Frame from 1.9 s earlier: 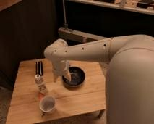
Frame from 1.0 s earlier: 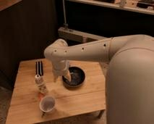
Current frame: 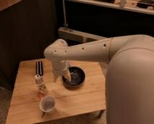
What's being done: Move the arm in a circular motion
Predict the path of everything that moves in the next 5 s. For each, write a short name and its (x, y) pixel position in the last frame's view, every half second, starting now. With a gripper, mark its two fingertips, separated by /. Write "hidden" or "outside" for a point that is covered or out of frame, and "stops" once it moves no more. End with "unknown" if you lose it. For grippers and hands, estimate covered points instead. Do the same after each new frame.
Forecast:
robot's right gripper: (54, 81)/(69, 79) (53, 78)/(68, 76) (53, 60)/(68, 58) (68, 55)/(83, 54) (84, 60)/(100, 61) (79, 73)/(96, 74) (59, 84)/(76, 82) (49, 75)/(65, 70) (57, 56)/(72, 53) (73, 53)/(88, 52) (90, 60)/(106, 61)

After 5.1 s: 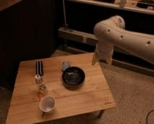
robot's right gripper: (92, 64)/(108, 64) (89, 77)/(106, 77) (68, 81)/(85, 78) (50, 79)/(66, 73) (49, 66)/(63, 60) (59, 51)/(73, 47) (74, 51)/(88, 49) (87, 57)/(103, 57) (83, 71)/(100, 71) (66, 82)/(84, 79) (48, 79)/(64, 72)

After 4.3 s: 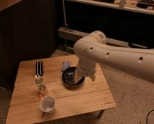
robot's right gripper: (74, 80)/(91, 79) (56, 81)/(72, 75) (41, 74)/(57, 67) (47, 61)/(61, 54) (63, 54)/(76, 49) (79, 59)/(93, 56) (83, 71)/(99, 68) (66, 84)/(82, 78) (48, 86)/(63, 77) (39, 77)/(52, 68) (46, 64)/(59, 56)

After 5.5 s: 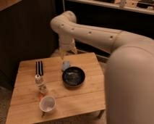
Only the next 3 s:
robot's right gripper: (61, 58)/(75, 53) (77, 61)/(91, 58) (76, 73)/(92, 69) (61, 84)/(77, 78) (45, 81)/(60, 72) (42, 70)/(55, 62) (51, 58)/(65, 52)

